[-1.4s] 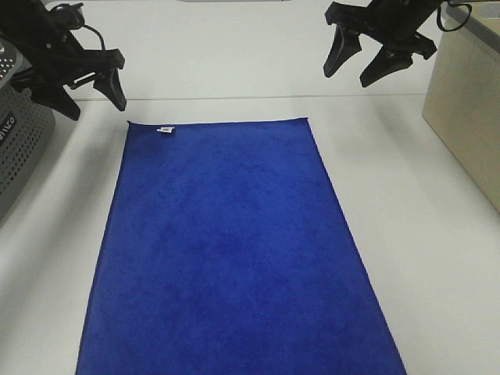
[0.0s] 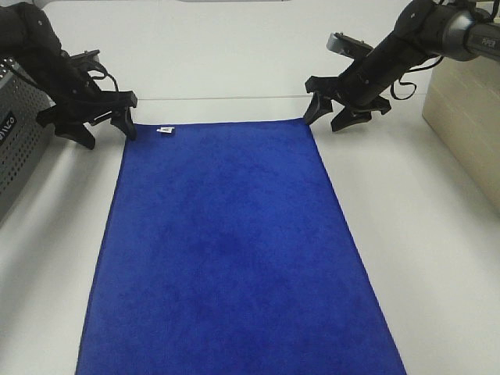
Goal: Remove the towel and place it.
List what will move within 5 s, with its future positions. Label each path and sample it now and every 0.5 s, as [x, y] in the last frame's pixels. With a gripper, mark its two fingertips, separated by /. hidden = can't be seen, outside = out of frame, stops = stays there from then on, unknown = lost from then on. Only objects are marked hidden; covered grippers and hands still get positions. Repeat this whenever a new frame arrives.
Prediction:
blue towel: [233, 273] [233, 273] [233, 273] [233, 273] [234, 273] [242, 264] [250, 254] [254, 246] stops
left gripper: [91, 148]/[133, 139] [102, 147]/[142, 139] [113, 146]/[153, 140] [147, 140]/[177, 137] [165, 141]/[170, 140] [169, 120]/[173, 118] [172, 99]/[177, 96] [187, 81]/[197, 74] [186, 83]/[198, 76] [186, 89]/[199, 83] [187, 97]/[201, 91]
right gripper: [305, 123]/[334, 130] [301, 125]/[328, 131] [296, 127]/[323, 133] [281, 131]/[305, 134] [294, 135]/[298, 135] [303, 115]/[307, 115] [311, 94]/[316, 96] [328, 90]/[333, 93] [322, 87]/[327, 90] [318, 88]/[324, 91] [313, 89]/[322, 91]

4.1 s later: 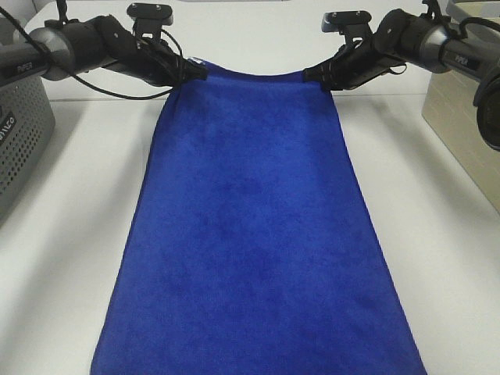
left gripper: [186, 83]/[198, 76] [187, 90]/[200, 84] [187, 98]/[202, 92] [187, 102]/[202, 96] [183, 91]/[194, 82] [137, 60]/[167, 60] outside outside outside outside outside
right gripper: [321, 87]/[327, 90] [317, 88]/[324, 91] [313, 89]/[321, 92] [308, 94]/[321, 94] [308, 90]/[332, 87] [332, 48]/[369, 48] outside outside outside outside outside

